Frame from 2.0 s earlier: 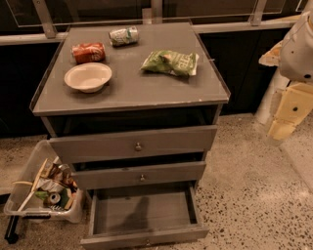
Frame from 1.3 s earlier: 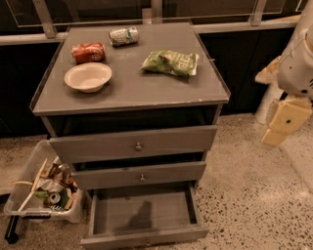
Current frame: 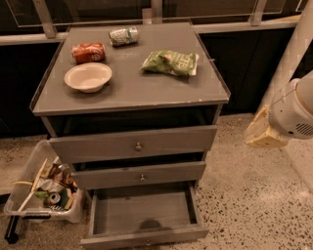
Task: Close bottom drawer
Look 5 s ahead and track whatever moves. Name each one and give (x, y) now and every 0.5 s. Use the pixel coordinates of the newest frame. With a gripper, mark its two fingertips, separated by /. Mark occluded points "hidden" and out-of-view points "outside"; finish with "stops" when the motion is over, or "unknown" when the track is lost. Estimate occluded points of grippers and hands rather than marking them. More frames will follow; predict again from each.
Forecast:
robot gripper with yellow fingers: (245, 138)/(246, 142) (227, 154)/(228, 159) (211, 172)/(212, 176) (203, 182)/(204, 186) (202, 183)/(202, 187) (198, 192)/(198, 195) (194, 196)/(194, 199) (191, 199)/(192, 202) (187, 206)/(187, 209) (182, 215)/(183, 218) (180, 223)/(181, 226)

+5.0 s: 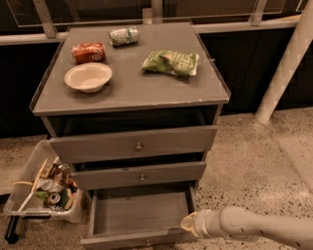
gray wooden drawer with knob: (144, 216) (144, 216) (144, 216) (144, 216) (144, 216) (144, 216) (144, 216) (144, 214) (144, 209) (143, 204) (143, 198)
robot gripper with yellow fingers: (180, 223)/(181, 226) (179, 229)/(179, 232) (176, 237)/(176, 240) (172, 244)/(172, 247) (170, 246)/(171, 248) (171, 242)/(171, 245) (171, 241)/(172, 244) (172, 238)/(172, 241) (173, 229)/(174, 231) (175, 223)/(175, 225) (176, 216)/(177, 218)

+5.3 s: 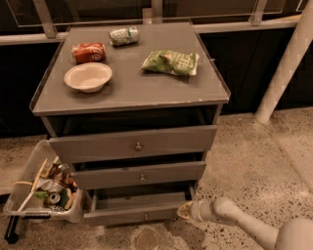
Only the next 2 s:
gray wooden drawer with knob: (143, 195) (142, 190) (142, 187) (142, 185) (142, 185)

